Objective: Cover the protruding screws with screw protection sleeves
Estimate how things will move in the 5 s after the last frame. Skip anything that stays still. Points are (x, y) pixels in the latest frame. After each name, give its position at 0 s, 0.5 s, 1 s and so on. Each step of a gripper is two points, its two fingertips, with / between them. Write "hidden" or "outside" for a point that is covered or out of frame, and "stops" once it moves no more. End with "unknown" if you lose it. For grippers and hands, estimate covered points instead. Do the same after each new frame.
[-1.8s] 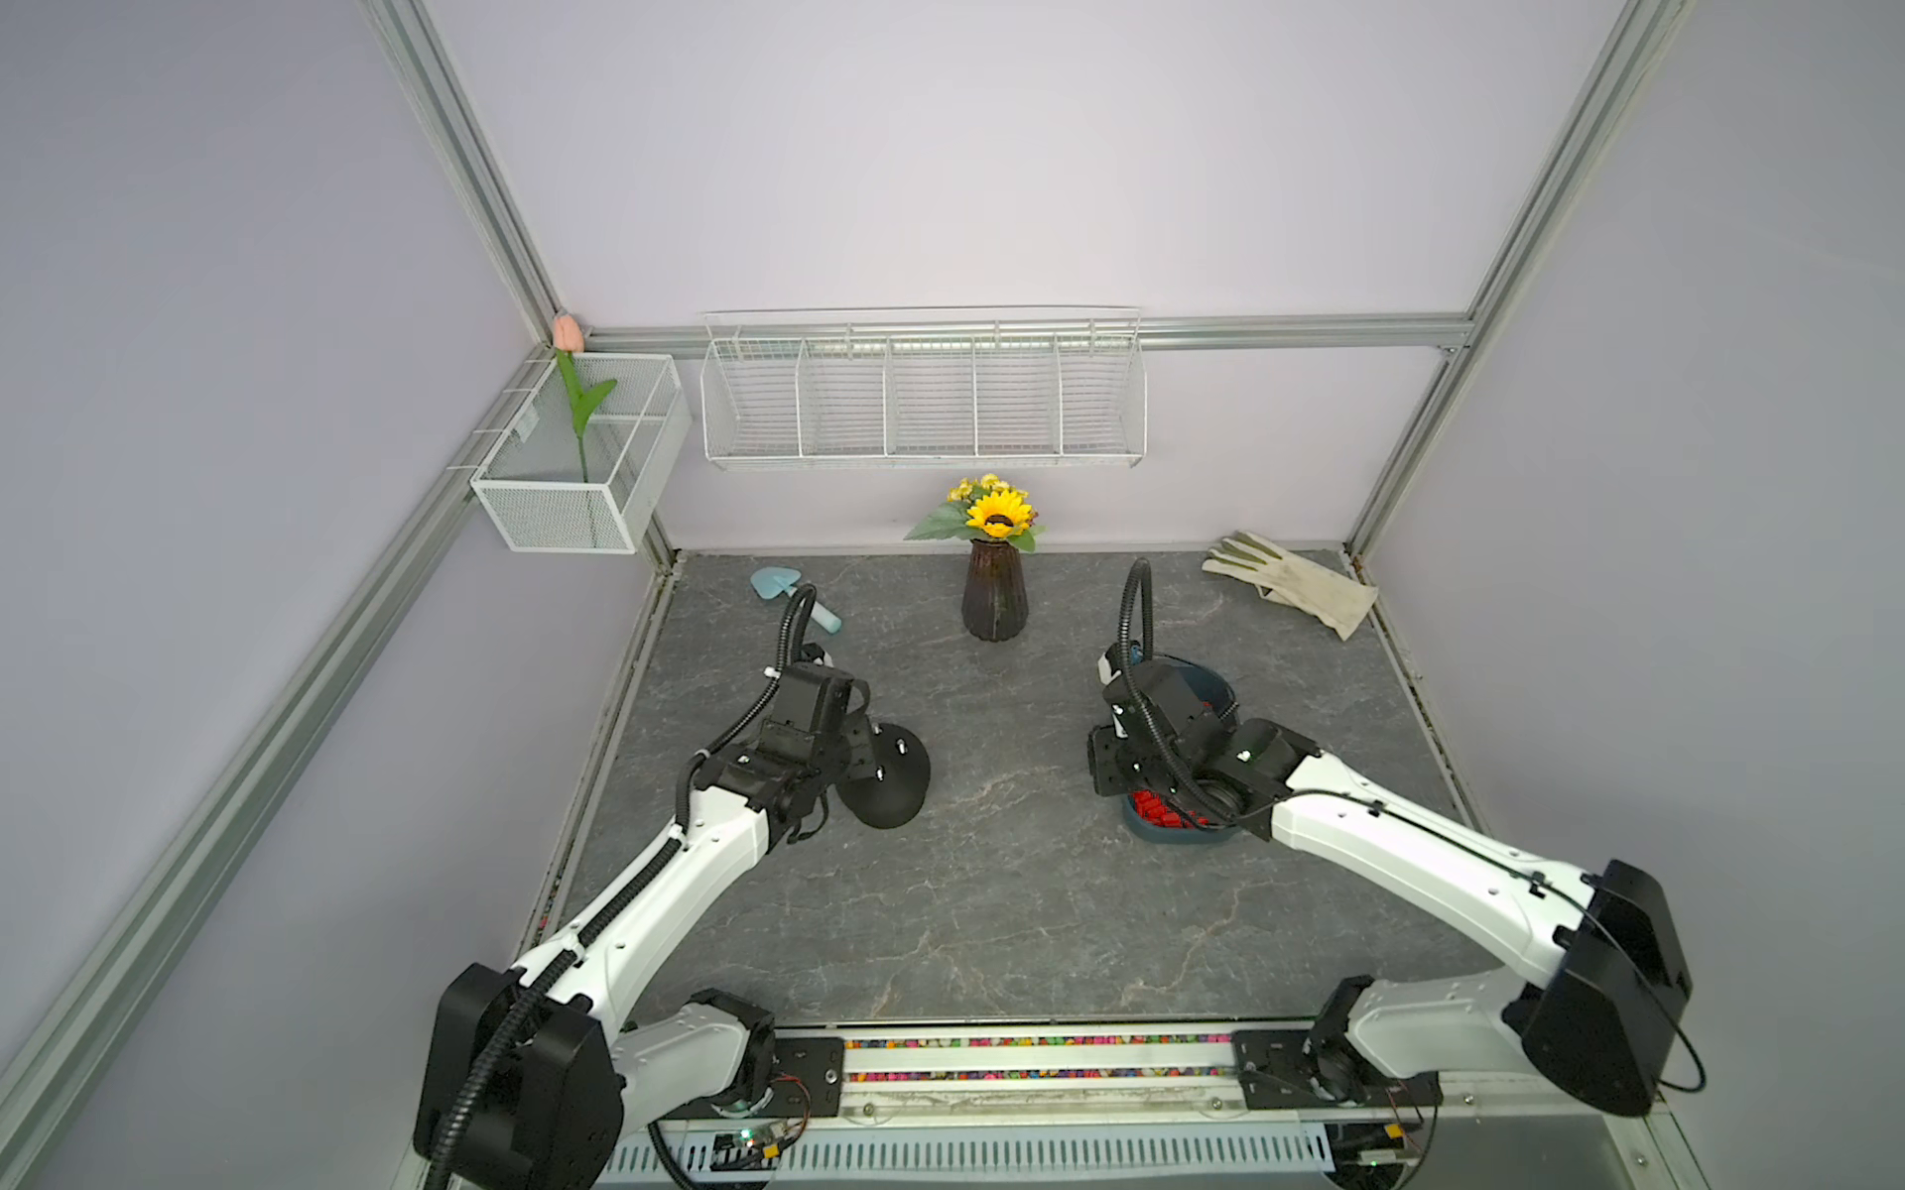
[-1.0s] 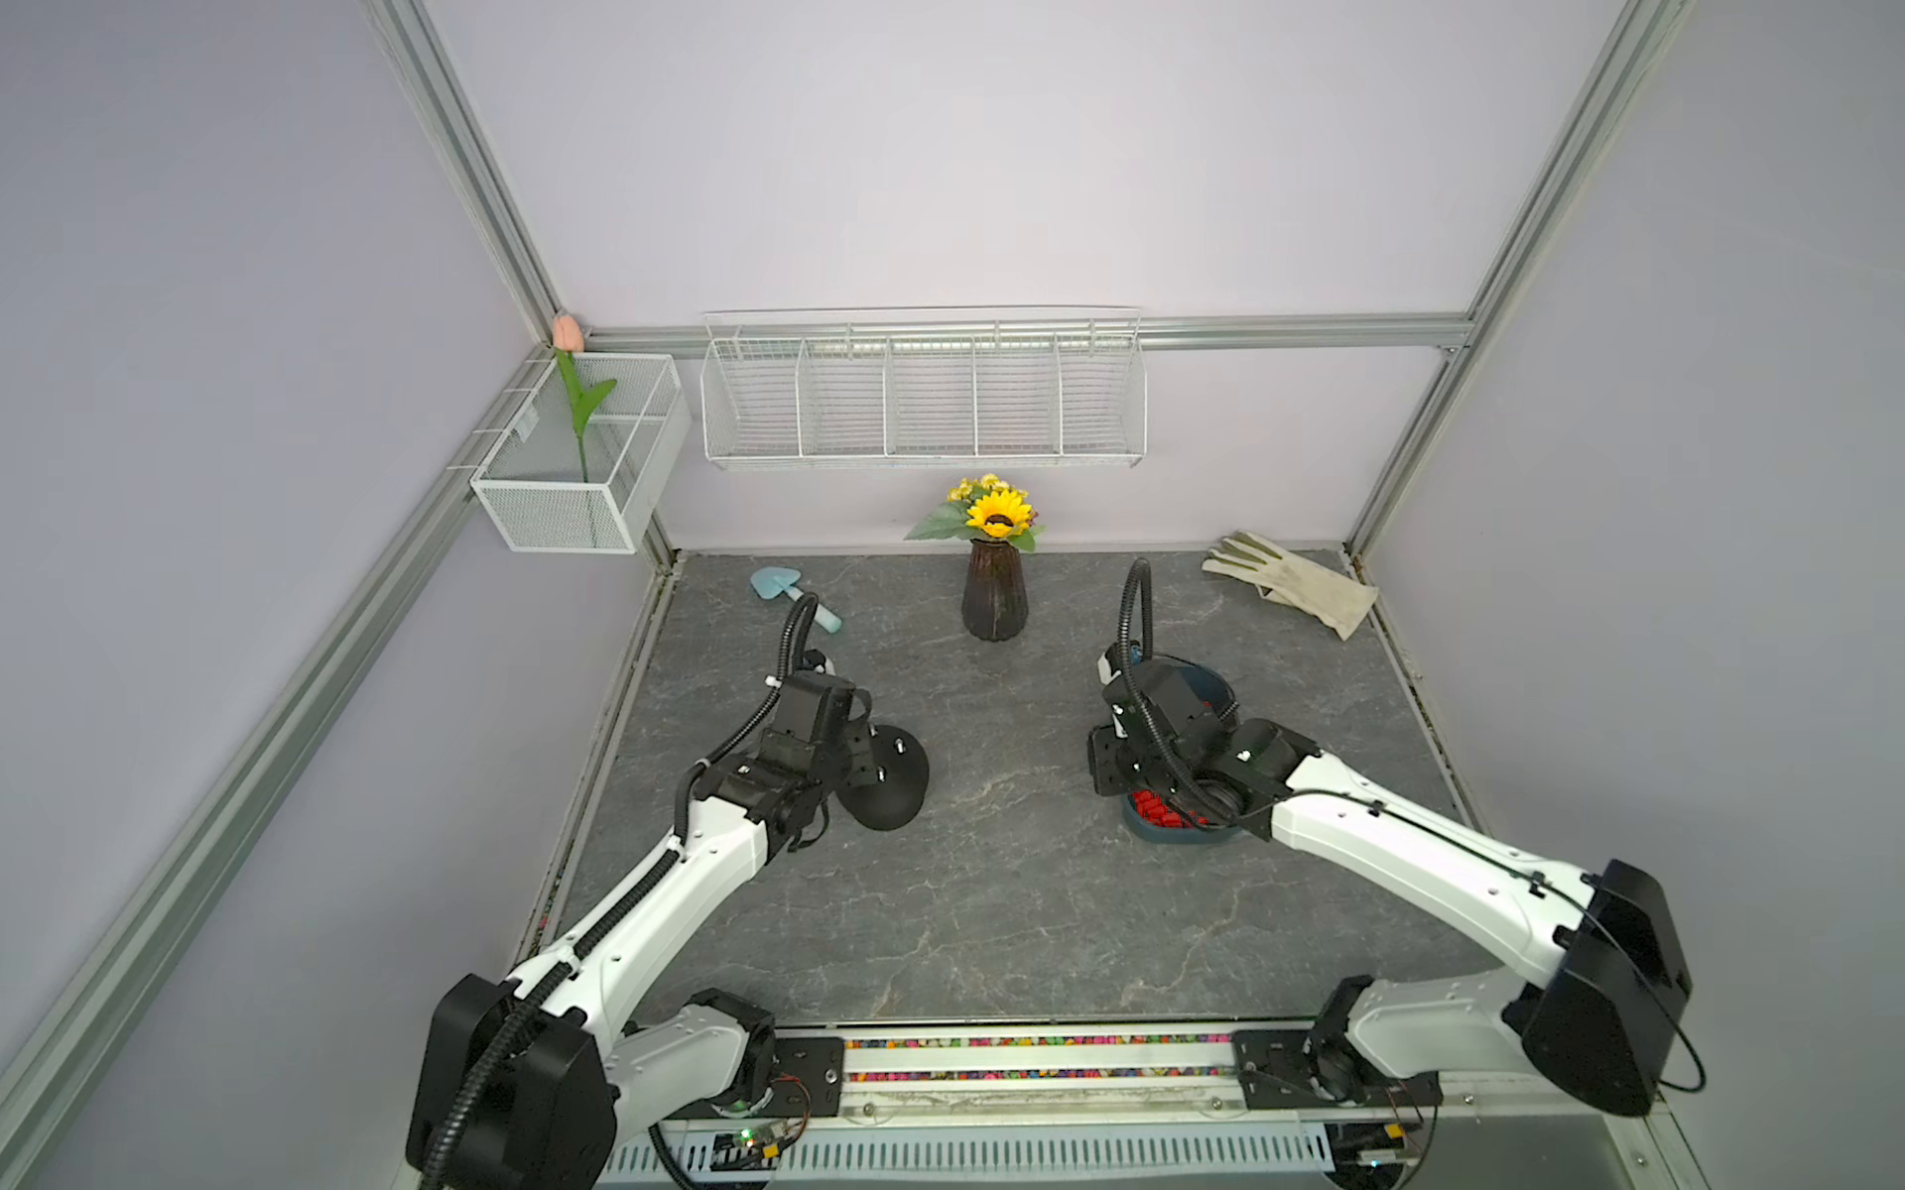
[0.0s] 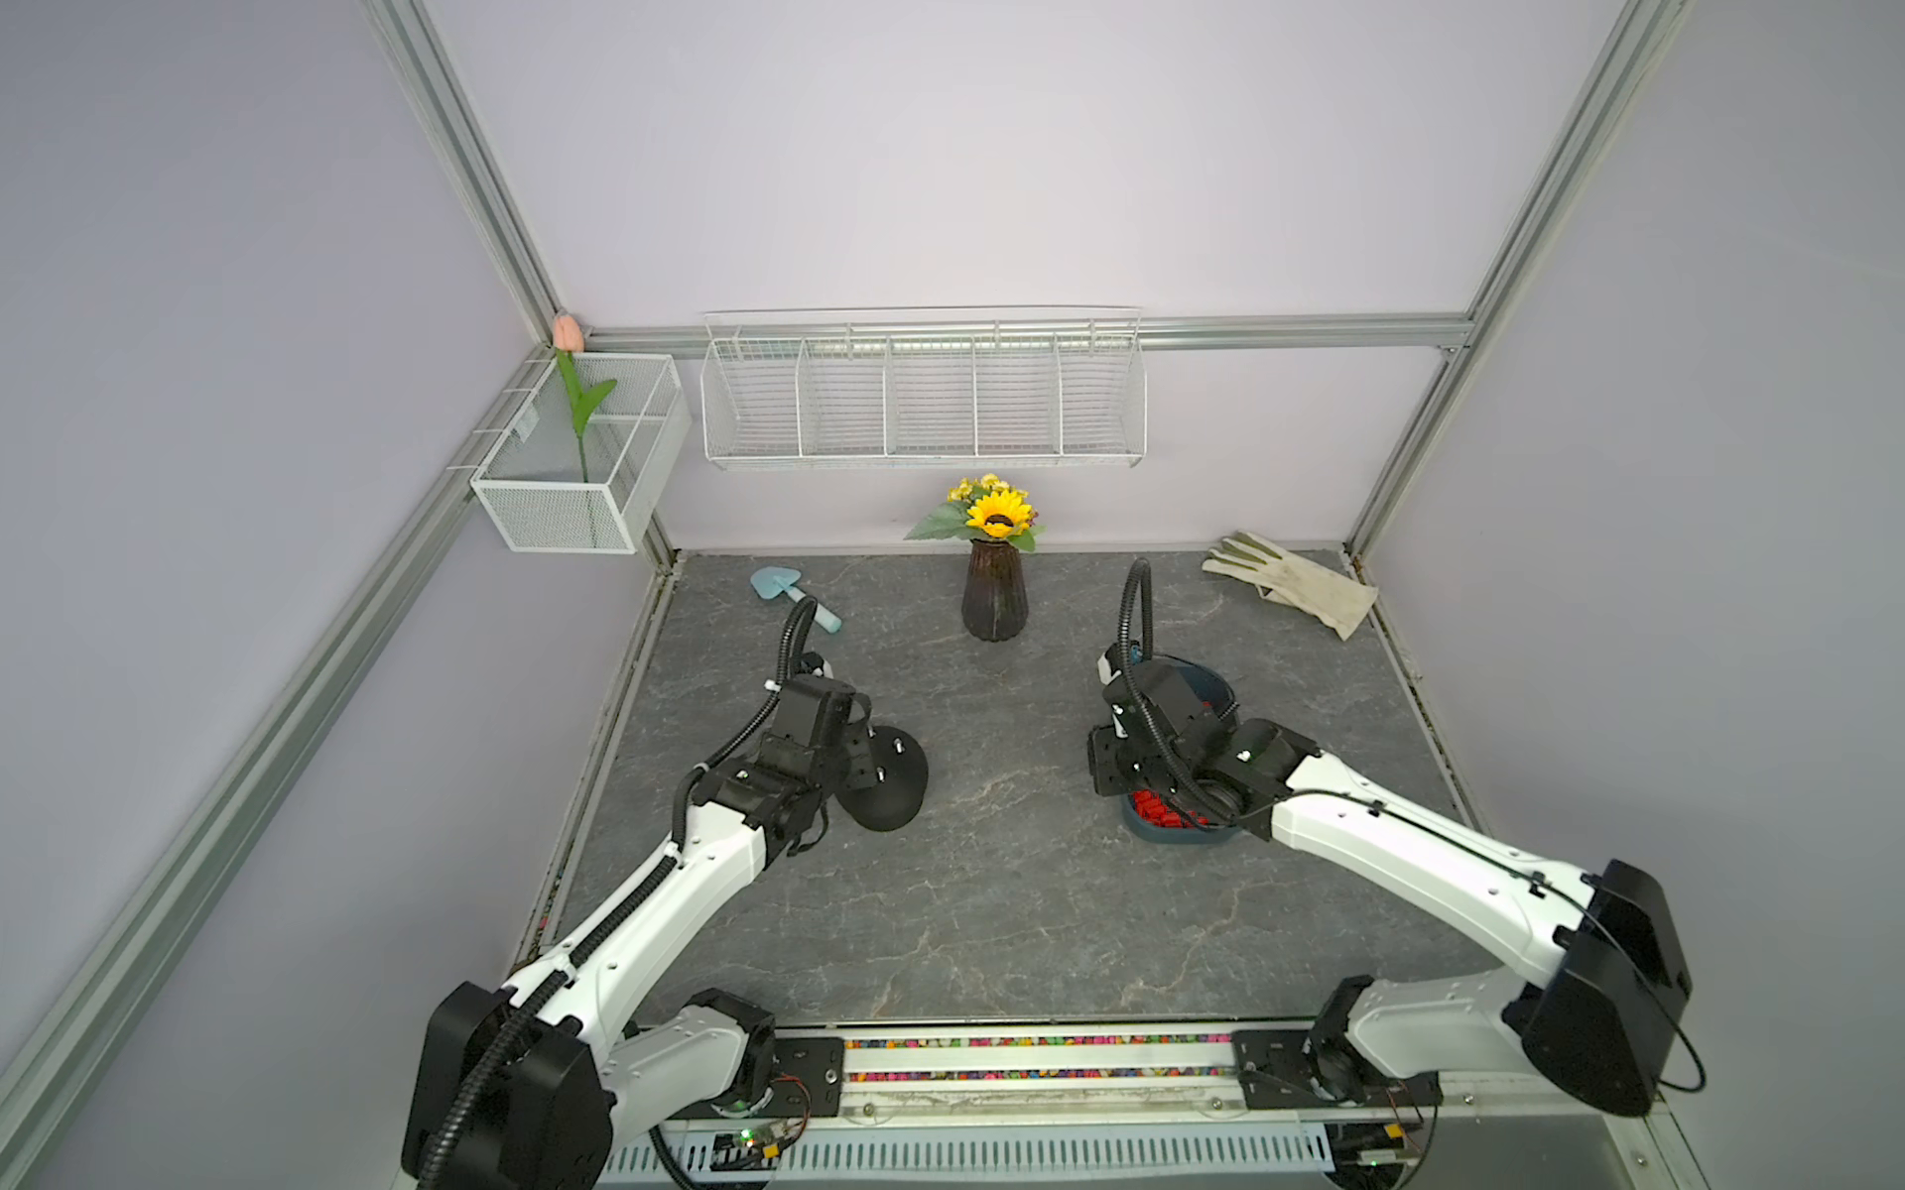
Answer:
robot's left gripper: (843, 745)/(852, 743) (843, 745)/(852, 743) (841, 747)/(851, 745) (841, 750)/(851, 748) (842, 757)/(857, 754) (834, 762)/(859, 757) (847, 746)/(850, 745) (850, 746)/(852, 745) (844, 746)/(852, 744) (852, 678)/(866, 675) (853, 674)/(867, 671)
robot's right gripper: (1089, 747)/(1111, 743) (1089, 747)/(1111, 743) (1089, 747)/(1111, 743) (1089, 747)/(1111, 743) (1089, 747)/(1111, 743) (1088, 747)/(1111, 743) (1088, 746)/(1111, 742) (1089, 745)/(1111, 741) (1098, 741)/(1121, 737) (1170, 710)/(1198, 710) (1151, 712)/(1167, 710)

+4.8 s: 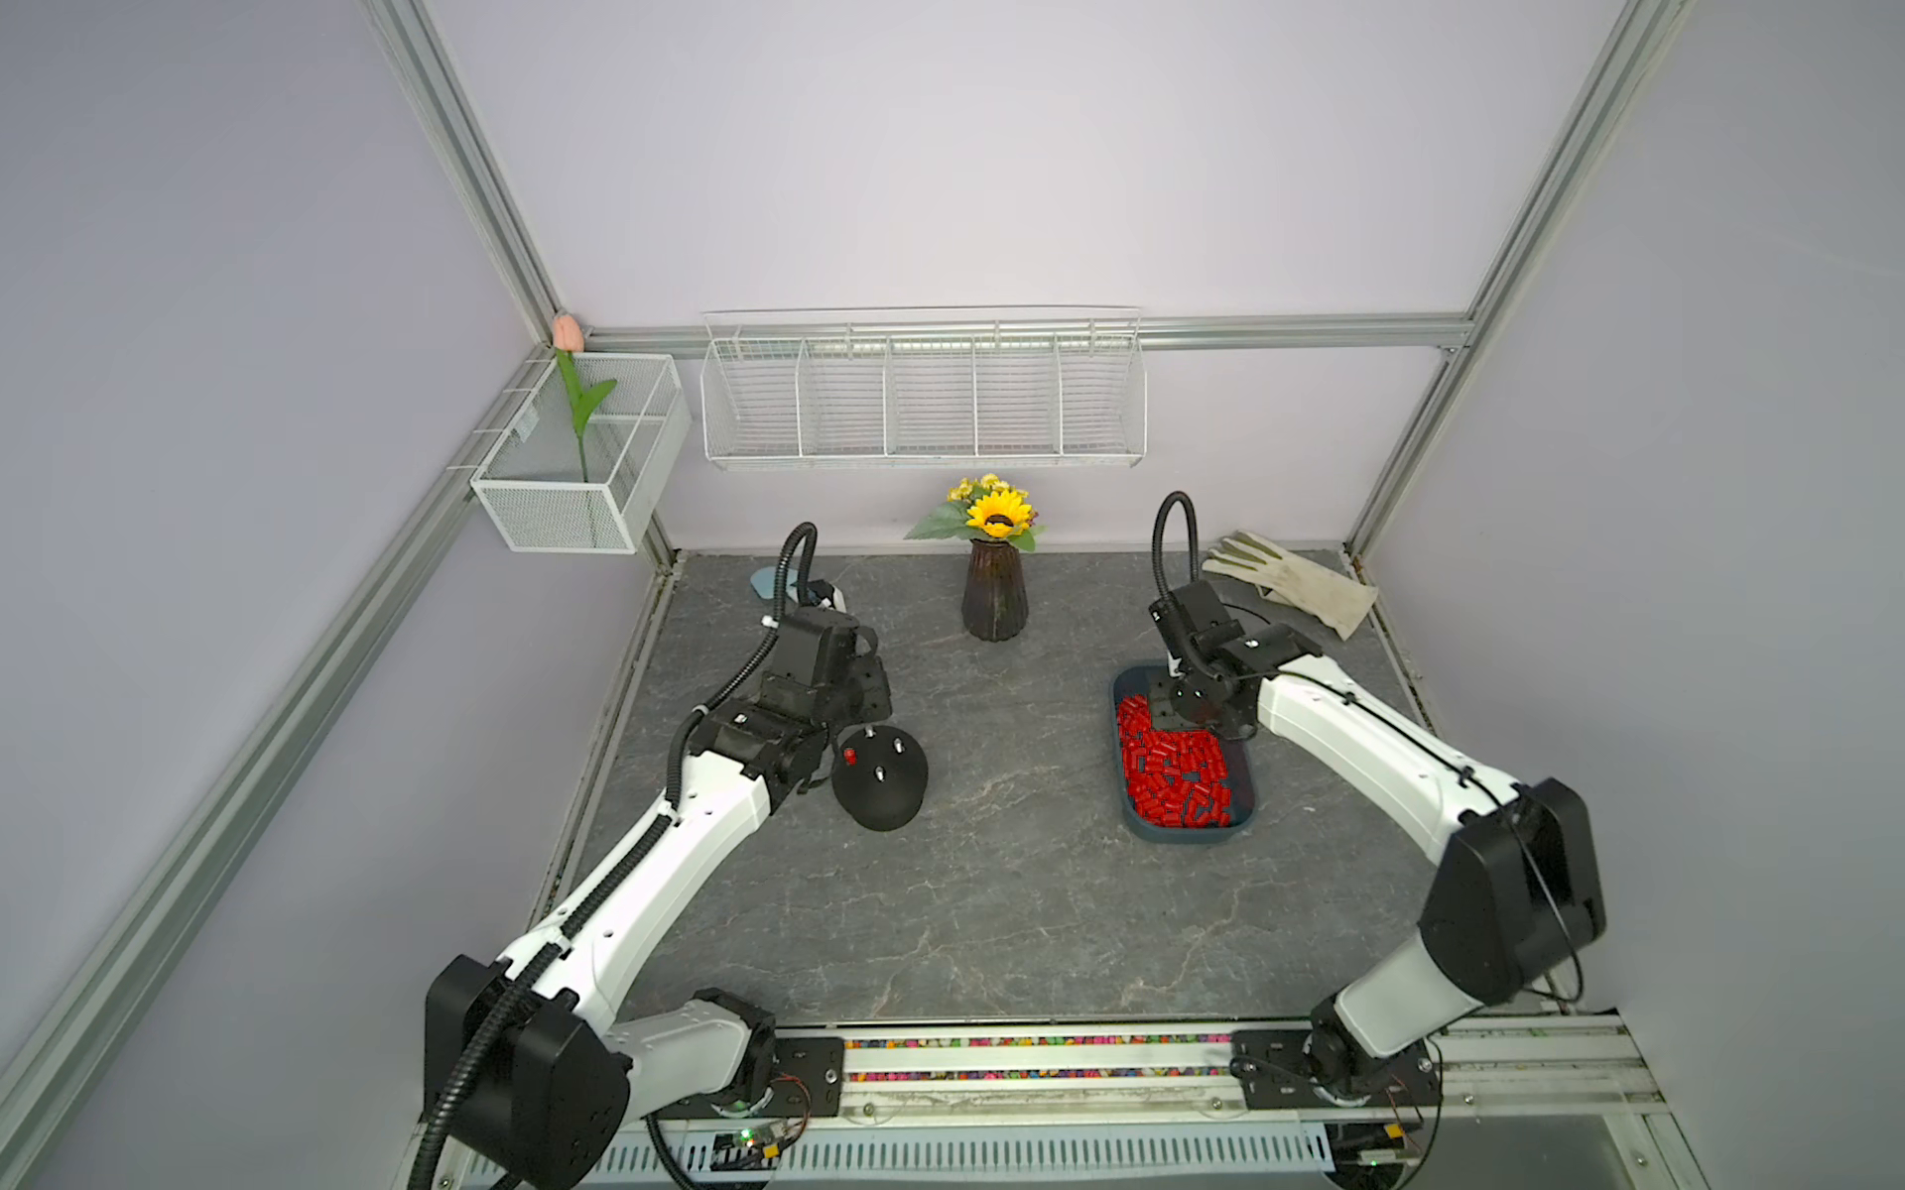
robot's left gripper: (856, 673)/(871, 671) (842, 683)/(857, 680) (835, 689)/(850, 686) (832, 694)/(846, 691) stops
robot's right gripper: (1166, 710)/(1185, 708) (1149, 722)/(1164, 719) (1135, 716)/(1152, 714) (1131, 713)/(1150, 710) (1129, 719)/(1148, 717) (1132, 721)/(1143, 719) (1144, 731)/(1155, 730) (1139, 734)/(1152, 733) (1131, 745)/(1144, 743) stops

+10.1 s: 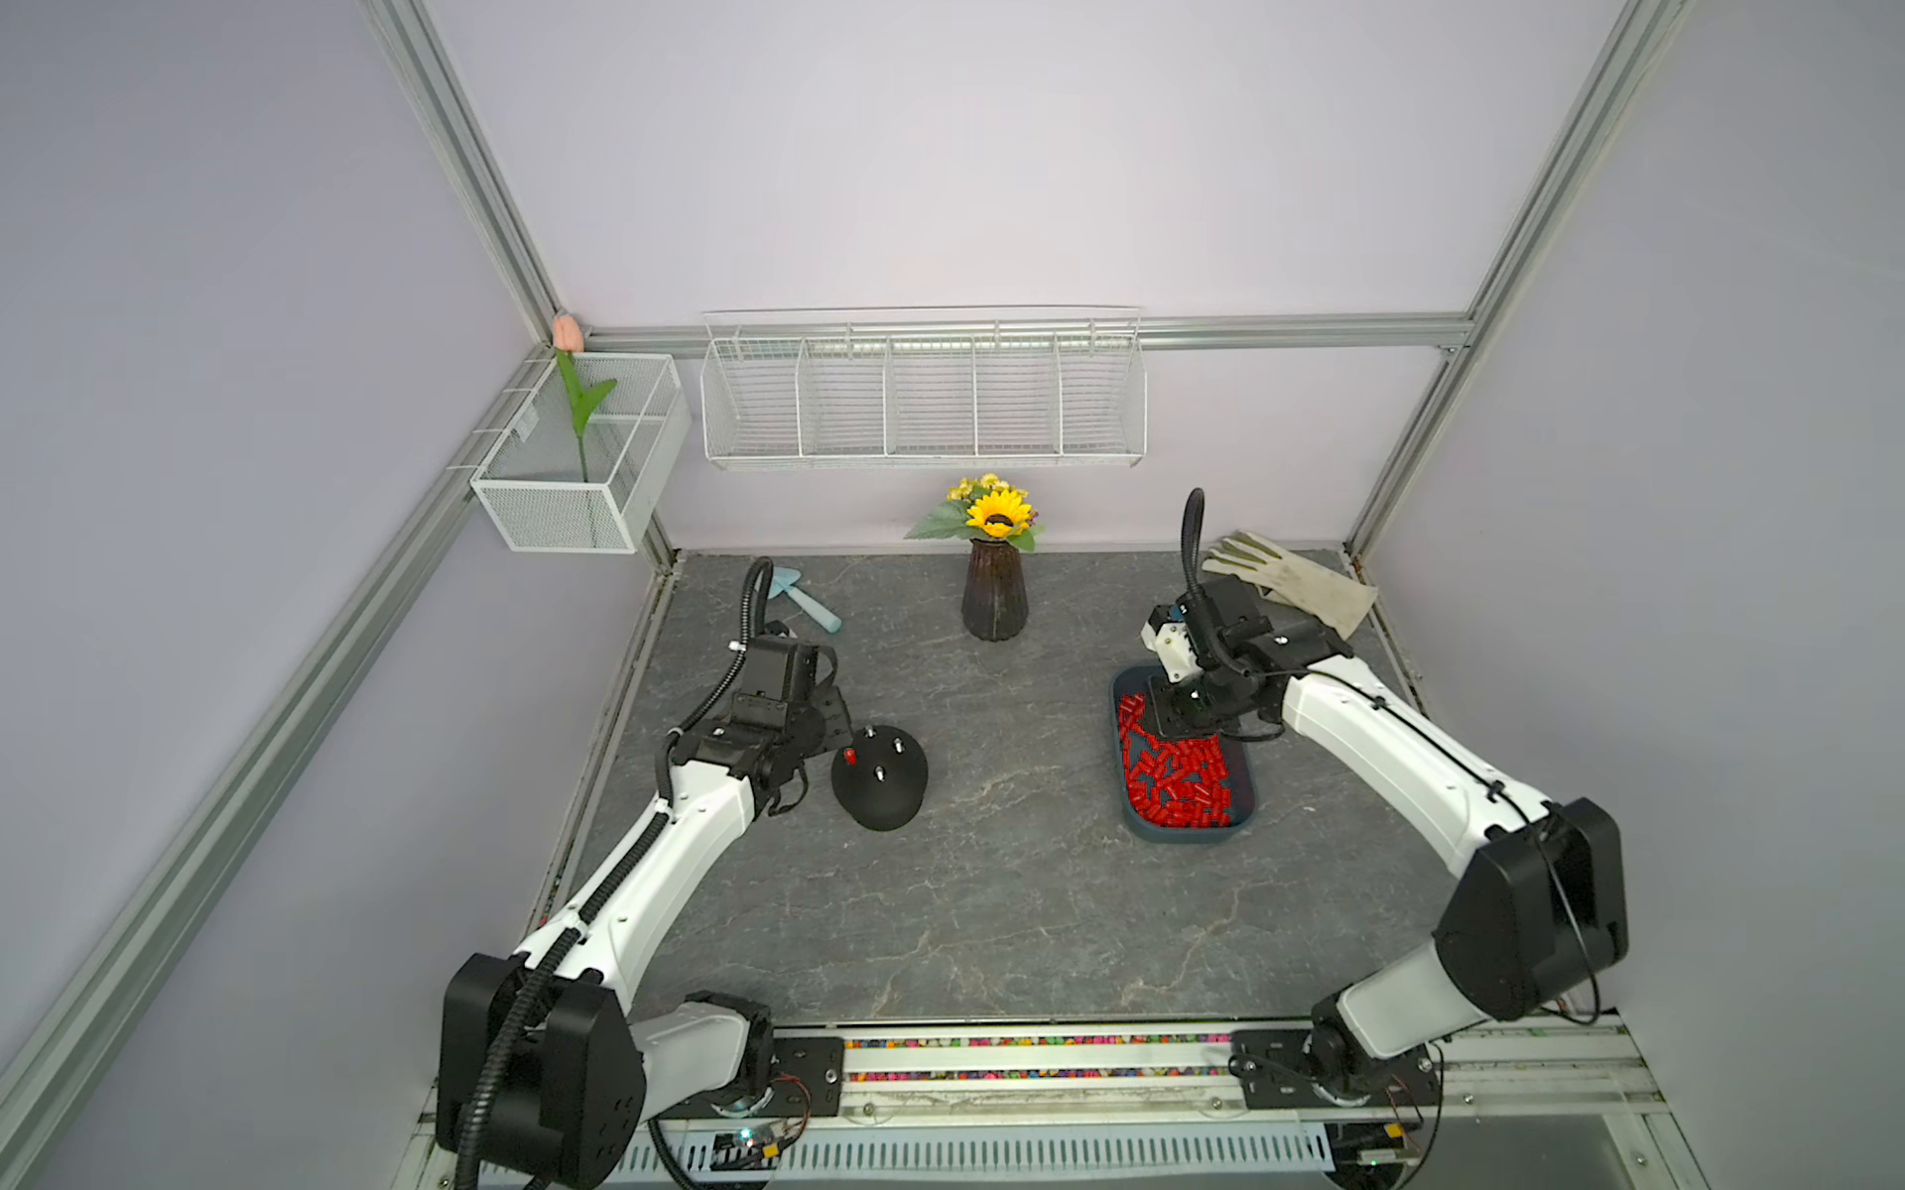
robot's left gripper: (816, 717)/(830, 713) (861, 707)/(873, 704) (994, 701)/(1004, 699) (1049, 700)/(1067, 697) (1064, 702)/(1082, 699) (1072, 710)/(1090, 708) stops
robot's right gripper: (1142, 727)/(1151, 726) (1103, 747)/(1112, 745) (1089, 758)/(1097, 754) (1086, 755)/(1094, 751) (1085, 753)/(1093, 749) stops

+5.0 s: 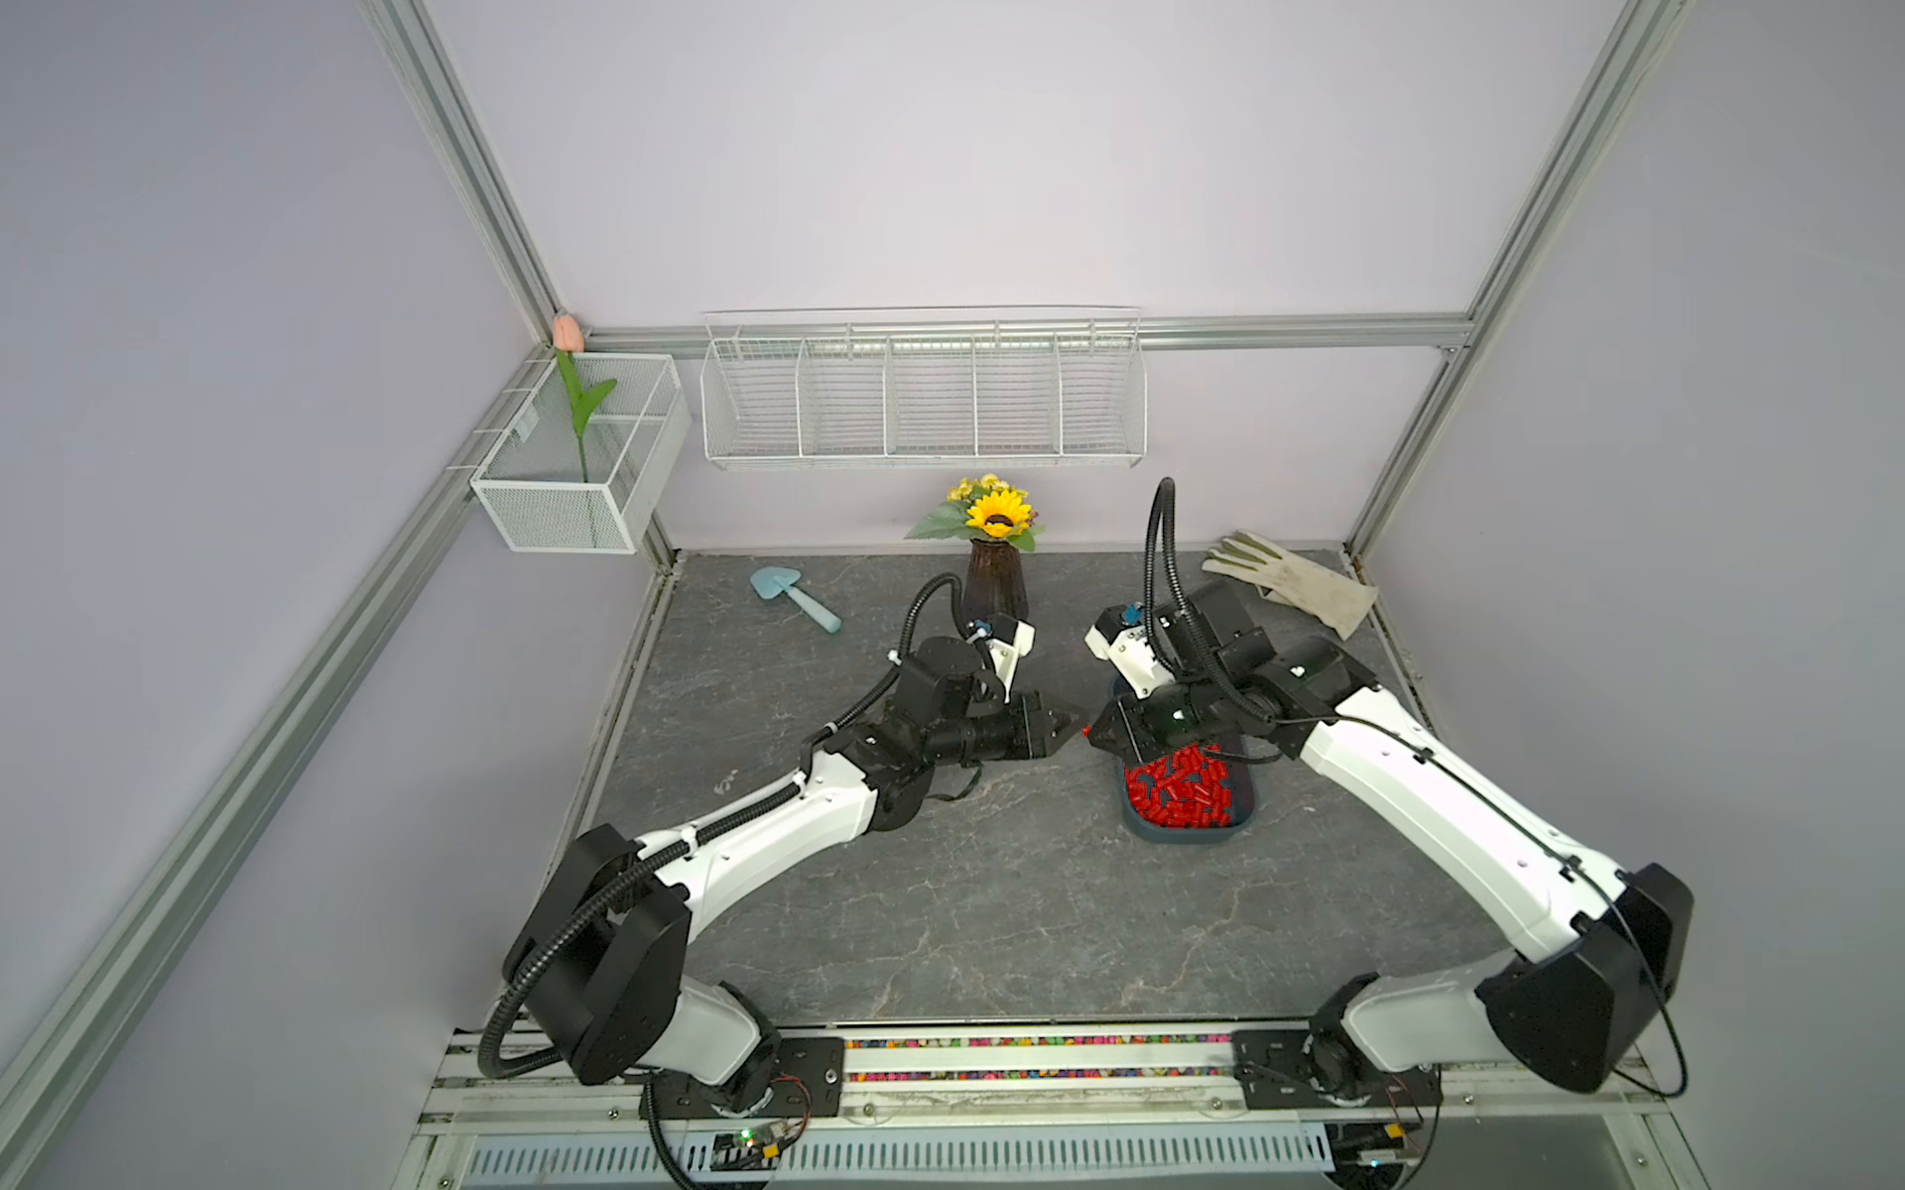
red screw sleeve: (1083, 729) (1084, 730) (1086, 735) (1089, 738) (1071, 738) (994, 744) (917, 747) hidden hidden hidden hidden
robot's left gripper: (1071, 720)/(1088, 718) (1073, 723)/(1089, 721) (1073, 725)/(1089, 723) (1072, 732)/(1089, 730) (960, 683)/(979, 677) (807, 697)/(828, 684) (807, 734)/(827, 722) (814, 741)/(834, 729) (818, 740)/(837, 728) (830, 736)/(847, 725) (844, 734)/(861, 724)
robot's right gripper: (1091, 739)/(1096, 737) (1092, 741)/(1097, 739) (1094, 736)/(1099, 734) (1094, 731)/(1099, 730) (1087, 731)/(1091, 729) (991, 731)/(995, 729) (917, 729)/(922, 727) stops

